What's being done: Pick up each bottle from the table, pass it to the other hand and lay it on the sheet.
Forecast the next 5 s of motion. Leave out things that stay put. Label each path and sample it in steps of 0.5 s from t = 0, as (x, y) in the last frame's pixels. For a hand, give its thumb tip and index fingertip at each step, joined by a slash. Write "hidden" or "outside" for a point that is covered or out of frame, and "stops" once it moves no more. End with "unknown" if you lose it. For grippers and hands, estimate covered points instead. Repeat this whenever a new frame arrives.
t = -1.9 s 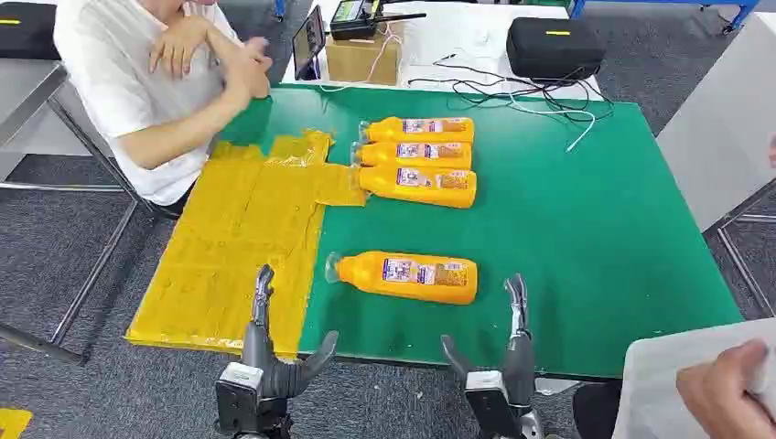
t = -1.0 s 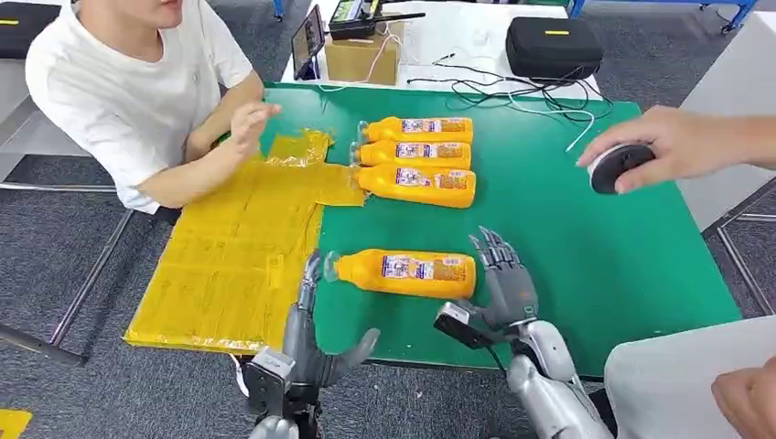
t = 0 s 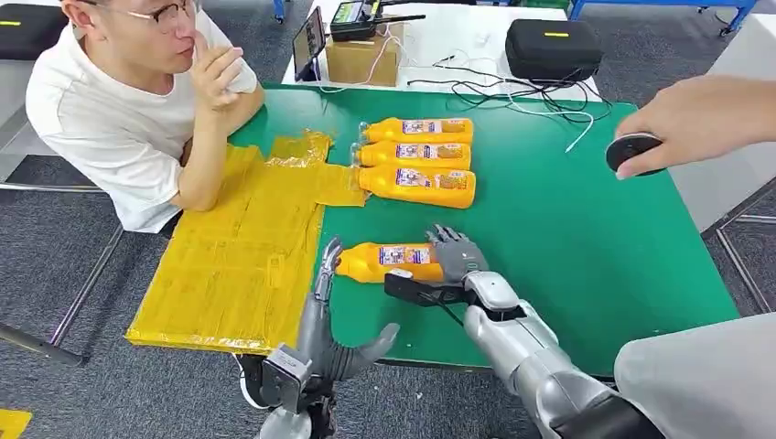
orange detergent bottle: (400, 262) (420, 249) (441, 237) (461, 224) (325, 297) (295, 318) (289, 315) (292, 312) (305, 296) (288, 260) (257, 249)
orange detergent bottle: (416, 184) (416, 184) (416, 184) (416, 184) (416, 184) (416, 184) (416, 184) (416, 184) (416, 184) (419, 186) (431, 223)
round black and white device: (638, 153) hidden hidden hidden hidden hidden hidden hidden (735, 256) (676, 250) (623, 257)
left robot hand: (395, 326)/(338, 241) (371, 325)/(304, 239) (347, 325)/(269, 237) (323, 324)/(234, 235) (349, 342)/(289, 253) (342, 338)/(291, 251) (327, 327)/(295, 275) (333, 324)/(300, 273) (333, 318)/(306, 259) (305, 292)/(295, 227) (281, 275)/(277, 217)
right robot hand: (412, 289)/(428, 233) (425, 284)/(448, 233) (437, 279)/(468, 233) (450, 274)/(487, 233) (370, 343)/(364, 274) (346, 358)/(327, 291) (339, 355)/(318, 290) (335, 359)/(326, 281) (385, 330)/(405, 241) (476, 291)/(517, 206) (488, 285)/(526, 210)
seated person's left-side hand: (199, 35)/(240, 51) (206, 35)/(249, 52) (214, 34)/(258, 53) (222, 34)/(267, 53) (187, 51)/(235, 56) (182, 52)/(223, 52) (186, 50)/(222, 53) (226, 53)/(258, 56) (310, 106)/(344, 105) (379, 167)/(424, 170) (399, 211)/(446, 212)
operator's hand with red bracelet: (618, 175)/(616, 135) outside outside outside outside outside outside outside (752, 224)/(683, 239) (691, 222)/(630, 238) (636, 225)/(582, 249)

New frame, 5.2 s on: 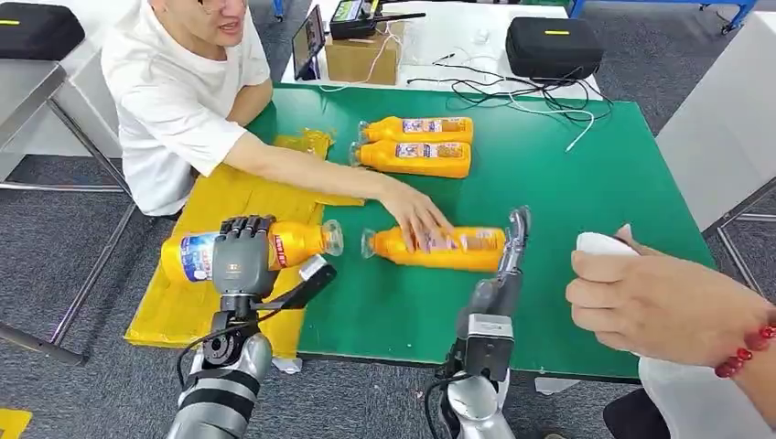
orange detergent bottle: (249, 251) (259, 259) (269, 267) (267, 250) (258, 216) (248, 183) (250, 170) stops
orange detergent bottle: (438, 247) (433, 266) (429, 284) (427, 291) (427, 291) (427, 291) (427, 289) (429, 275) (422, 265) (417, 256) (400, 256)
orange detergent bottle: (413, 158) (413, 158) (413, 158) (413, 158) (413, 158) (413, 158) (413, 158) (413, 158) (413, 158) (413, 158) (424, 176)
round black and white device: (614, 264) (612, 275) (609, 287) (644, 252) (702, 187) (760, 122) (764, 103) (760, 98) hidden hidden hidden
left robot hand: (276, 274)/(270, 218) (289, 280)/(280, 227) (301, 286)/(291, 236) (309, 287)/(285, 232) (316, 284)/(268, 218) (322, 281)/(252, 204) (324, 293)/(250, 211) (343, 316)/(287, 227) (344, 322)/(291, 233) (339, 329)/(282, 240) (368, 370)/(324, 279)
right robot hand: (480, 285)/(514, 212) (478, 285)/(510, 216) (476, 285)/(506, 219) (465, 292)/(494, 228) (449, 304)/(476, 239) (432, 317)/(458, 251) (434, 319)/(461, 254) (441, 309)/(463, 252) (445, 306)/(457, 252) (449, 304)/(463, 245) (433, 304)/(458, 234)
seated person's left-side hand: (409, 236)/(453, 232) (304, 212)/(337, 219) (199, 187)/(220, 206) (167, 173)/(179, 198) (183, 166)/(189, 192) (198, 159)/(199, 186) (206, 151)/(204, 175) (204, 148)/(208, 173) (195, 85)/(217, 99) (229, 38)/(266, 34) (372, 167)/(407, 159)
operator's hand with red bracelet: (626, 228)/(574, 257) (622, 240)/(571, 270) (619, 252)/(568, 283) (650, 228)/(605, 246) (705, 179)/(668, 176) (760, 131)/(731, 105) (760, 117)/(742, 85) (752, 113)/(739, 82) outside outside outside

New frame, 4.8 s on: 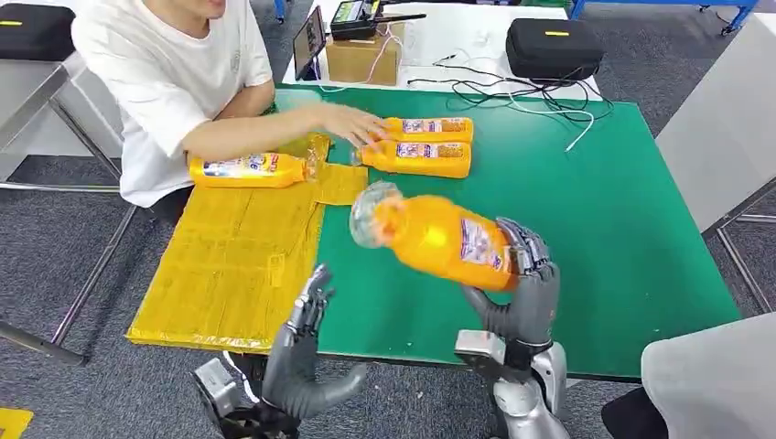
orange detergent bottle: (439, 239) (342, 283) (297, 315) (295, 301) (280, 277) (255, 247) (261, 235) (220, 244) (236, 253) (247, 252) (252, 249)
orange detergent bottle: (413, 158) (439, 204) (401, 318) stops
round black and white device: hidden hidden hidden hidden hidden (685, 325) (549, 298) (520, 291) (532, 306) (572, 245) (618, 165)
left robot hand: (363, 370)/(324, 267) (376, 370)/(325, 297) (360, 346)/(312, 250) (351, 330)/(316, 258) (330, 303)/(289, 255) (301, 268)/(240, 245) (282, 265)/(238, 216) (235, 265)/(215, 215) (251, 270)/(239, 227) (266, 273)/(257, 223) (275, 274)/(272, 215)
right robot hand: (468, 289)/(500, 219) (381, 327)/(396, 256) (355, 364)/(349, 283) (334, 366)/(347, 277) (354, 357)/(375, 267) (401, 338)/(425, 254) (425, 327)/(450, 249) (413, 321)/(433, 246) (404, 322)/(417, 249) (405, 319)/(417, 247) (407, 315)/(420, 244)
seated person's left-side hand: (359, 141)/(389, 136) (390, 206)/(433, 194) (352, 291)/(390, 291) (360, 292)/(397, 295) (287, 268)/(308, 276) (159, 226)/(158, 242) (132, 212)/(129, 229) (139, 101)/(159, 130) (146, 160)/(118, 210) (162, 200)/(135, 255) (182, 222)/(171, 278)
operator's hand with red bracelet: outside outside outside outside outside (692, 260)/(615, 310) (552, 243)/(499, 280) (523, 234)/(469, 262) (532, 252)/(474, 271) (591, 201)/(521, 221) (663, 131)/(578, 155)

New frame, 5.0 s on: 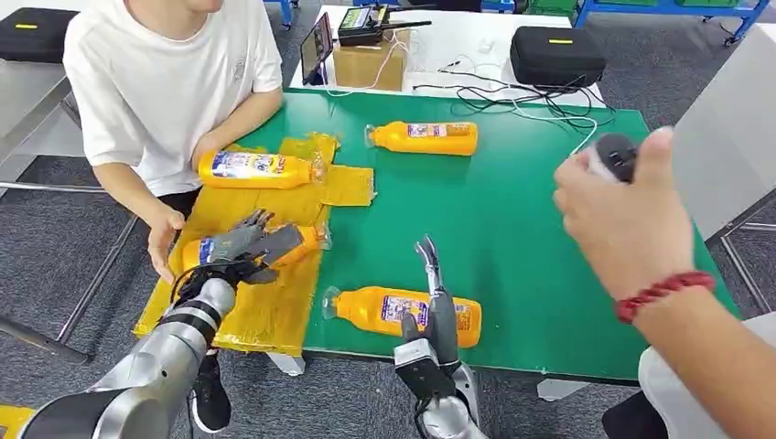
orange detergent bottle: (252, 249) (247, 242) (243, 210) (245, 194) stops
orange detergent bottle: (404, 314) (404, 314) (403, 313) (403, 313) (403, 316) (405, 313) (434, 307) (468, 305) (454, 294) (429, 282) (388, 281)
round black and white device: (618, 165) (768, 107) hidden hidden hidden hidden hidden hidden hidden hidden hidden
left robot hand: (275, 274)/(272, 215) (307, 261)/(280, 197) (304, 255)/(251, 176) (286, 252)/(207, 172) (280, 264)/(194, 188) (291, 282)/(215, 205) (300, 294)/(245, 221) (301, 296)/(252, 228) (314, 312)/(269, 245) (330, 333)/(290, 265) (344, 349)/(309, 280)
right robot hand: (407, 315)/(420, 244) (411, 319)/(423, 247) (417, 320)/(434, 249) (405, 331)/(424, 259) (402, 345)/(416, 274) (413, 346)/(420, 278) (456, 341)/(463, 285) (491, 343)/(498, 286) (474, 339)/(484, 281) (446, 334)/(459, 274) (411, 337)/(420, 274)
seated person's left-side hand: (182, 222)/(171, 278) (195, 223)/(183, 266) (197, 191)/(194, 226) (199, 172)/(195, 205) (202, 168)/(205, 197) (206, 172)/(215, 195) (209, 174)/(218, 196) (209, 175)/(216, 196) (207, 174)/(214, 196) stops
seated person's right-side hand: (198, 150)/(194, 169) (193, 149)/(191, 166) (184, 145)/(186, 159) (189, 153)/(202, 174) (198, 162)/(212, 186) (203, 164)/(211, 187) (205, 164)/(214, 187) (204, 164)/(214, 187) (202, 163)/(212, 186) stops
operator's hand with red bracelet: (663, 131)/(578, 155) (771, 69)/(709, 93) outside outside outside outside outside outside outside outside outside

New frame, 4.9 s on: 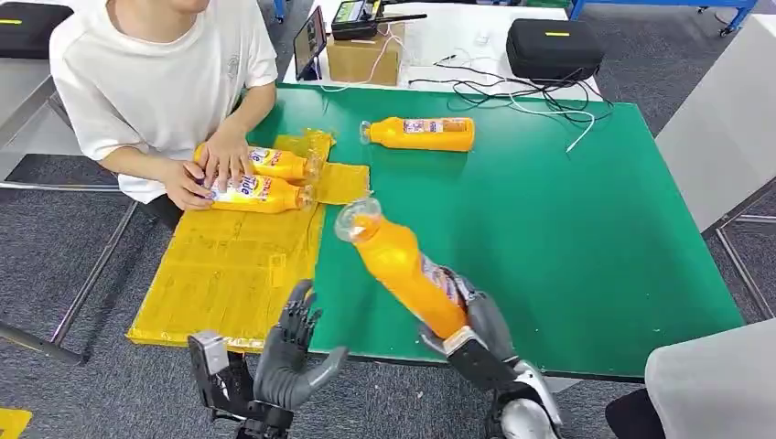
orange detergent bottle: (409, 272) (307, 317) (297, 309) (288, 301) (285, 284) (281, 271) (270, 279) (267, 275) (274, 271) (270, 270) (252, 252)
orange detergent bottle: (420, 133) (420, 133) (420, 133) (420, 133) (420, 133) (420, 134) (431, 148) (444, 234) (425, 306) (418, 313) (418, 312)
round black and white device: hidden hidden hidden hidden hidden (651, 237) (617, 240) (642, 231) (661, 216) hidden hidden
left robot hand: (343, 349)/(307, 281) (349, 346)/(318, 273) (337, 336)/(307, 273) (324, 327)/(297, 273) (313, 312)/(276, 265) (301, 301)/(261, 256) (283, 305)/(276, 251) (284, 299)/(278, 241) (303, 295)/(291, 230) (318, 301)/(291, 236) (308, 305)/(263, 238)
right robot hand: (423, 330)/(439, 268) (360, 365)/(346, 297) (345, 364)/(331, 289) (330, 364)/(316, 282) (378, 359)/(375, 270) (431, 354)/(441, 261) (441, 351)/(451, 261) (438, 350)/(447, 264) (435, 353)/(442, 265) (437, 352)/(447, 268) (448, 347)/(466, 270)
seated person's left-side hand: (202, 173)/(211, 195) (202, 173)/(211, 195) (200, 167)/(210, 192) (197, 161)/(209, 190) (257, 142)/(276, 153) (334, 125)/(360, 118) (406, 145)/(436, 140) (407, 229)/(447, 226) (352, 261)/(394, 256) (291, 213)/(315, 206) (249, 207)/(264, 213)
seated person's right-side hand: (198, 163)/(207, 186) (198, 163)/(207, 186) (201, 161)/(210, 184) (204, 159)/(213, 183) (195, 160)/(201, 178) (185, 160)/(188, 172) (189, 155)/(184, 171) outside outside outside outside
operator's hand with red bracelet: outside outside outside outside outside (664, 186)/(602, 201) (619, 195)/(567, 210) (659, 188)/(593, 218) (691, 183)/(620, 218) outside outside

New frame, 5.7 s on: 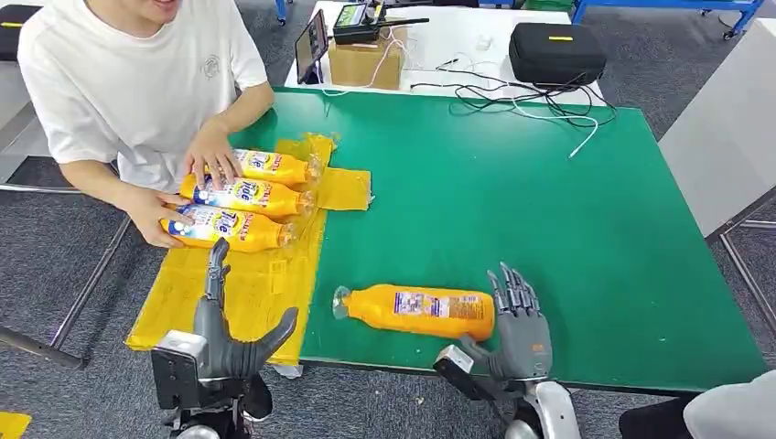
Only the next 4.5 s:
orange detergent bottle: (417, 310) (409, 299) (400, 287) (396, 272) (396, 266) (390, 263) (379, 267) (361, 281) (317, 296) (285, 304)
left robot hand: (295, 310)/(223, 240) (304, 308)/(241, 236) (313, 306)/(258, 233) (310, 293)/(255, 222) (316, 293)/(264, 221) (293, 282)/(226, 221) (296, 287)/(225, 234) (339, 315)/(281, 264) (345, 321)/(306, 258) (329, 323)/(312, 250)
right robot hand: (463, 340)/(491, 273) (445, 327)/(468, 261) (427, 314)/(445, 250) (421, 303)/(429, 251) (422, 295)/(433, 250) (418, 308)/(429, 259) (409, 322)/(421, 267) (391, 336)/(405, 273) (355, 350)/(363, 280) (332, 357)/(332, 284)
operator's hand with red bracelet: outside outside (768, 176)/(740, 143) (768, 182)/(743, 148) (774, 176)/(755, 150) outside outside outside outside outside

